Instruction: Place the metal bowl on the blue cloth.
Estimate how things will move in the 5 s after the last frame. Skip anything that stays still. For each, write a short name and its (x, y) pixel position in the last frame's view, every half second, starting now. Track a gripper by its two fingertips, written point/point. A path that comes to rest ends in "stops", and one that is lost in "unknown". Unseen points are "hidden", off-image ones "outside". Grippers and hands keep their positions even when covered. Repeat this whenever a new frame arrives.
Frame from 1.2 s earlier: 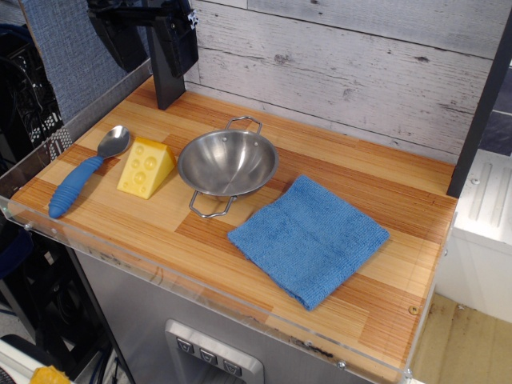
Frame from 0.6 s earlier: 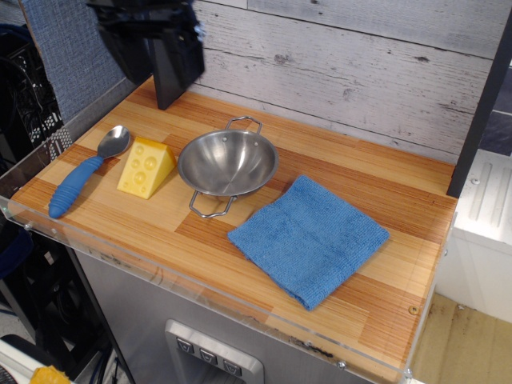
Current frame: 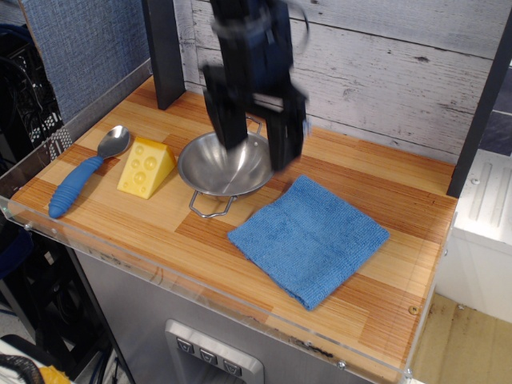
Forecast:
metal bowl with two handles: (228, 165) (227, 164) (218, 159) (208, 152) (212, 155) (222, 169) (246, 221) (272, 223) (292, 206) (291, 197) (288, 164)
blue cloth: (308, 240) (308, 240) (308, 240) (308, 240) (308, 240) (308, 240) (308, 240) (316, 226) (327, 209) (328, 205) (315, 210)
black robot gripper: (233, 148)/(282, 169) (236, 173)/(280, 194) (229, 168)/(262, 184) (232, 171)/(246, 181) (234, 160)/(247, 168) (241, 164)/(254, 171) (270, 224)/(282, 233) (301, 235)/(314, 244) (325, 225)/(339, 235) (323, 210)/(336, 218) (312, 152)/(324, 158)

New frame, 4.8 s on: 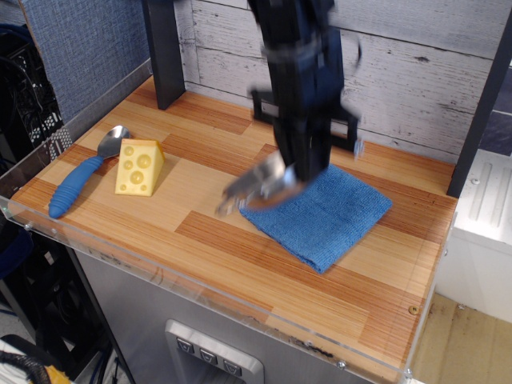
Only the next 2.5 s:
metal bowl with two handles: (268, 183) (309, 151) (306, 174) (289, 179) (288, 188) (288, 191)
blue cloth: (315, 210) (315, 210) (308, 205) (293, 197) (289, 201) (287, 202)
black robot gripper: (296, 175)/(308, 180) (331, 139)/(343, 145) (333, 179)/(346, 186) (312, 195)/(328, 204) (282, 155)/(322, 172) (227, 78)/(283, 95)

